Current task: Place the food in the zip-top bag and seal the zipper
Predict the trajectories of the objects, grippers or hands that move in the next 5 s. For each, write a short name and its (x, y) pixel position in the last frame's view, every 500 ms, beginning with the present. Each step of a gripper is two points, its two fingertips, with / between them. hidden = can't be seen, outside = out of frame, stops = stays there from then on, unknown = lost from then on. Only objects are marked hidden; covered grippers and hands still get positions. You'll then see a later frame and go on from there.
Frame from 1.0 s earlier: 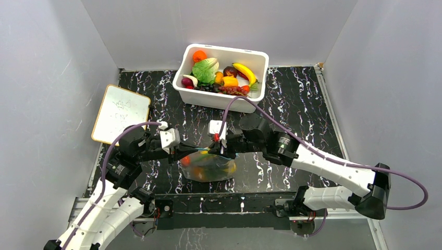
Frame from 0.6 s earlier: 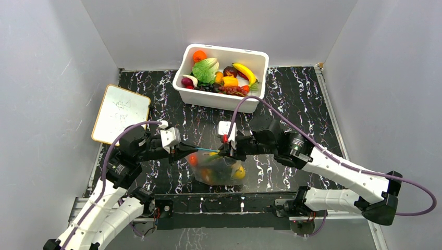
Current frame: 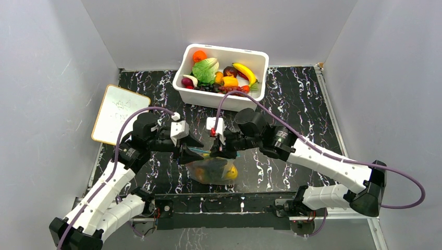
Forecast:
clear zip-top bag with toy food: (213, 168) (213, 166) (218, 165) (219, 163) (221, 160) (218, 159) (205, 161) (203, 151) (207, 148) (217, 148) (218, 147)
robot's left gripper: (204, 146)/(204, 157) (201, 150)/(201, 150) (199, 147)/(199, 148) (198, 146)/(198, 146) (195, 145)/(196, 145) (193, 145)/(193, 146) (186, 143)/(188, 147) (177, 125)/(192, 142) (168, 126)/(187, 136) (165, 127)/(185, 132) (158, 118)/(179, 122)
robot's right gripper: (209, 154)/(209, 152) (210, 150)/(211, 148) (225, 149)/(225, 147) (234, 148)/(235, 146) (246, 144)/(247, 142) (244, 149)/(245, 146) (233, 156)/(234, 154) (237, 142)/(239, 140) (242, 143)/(244, 142) (241, 136)/(259, 128) (242, 127)/(264, 120)

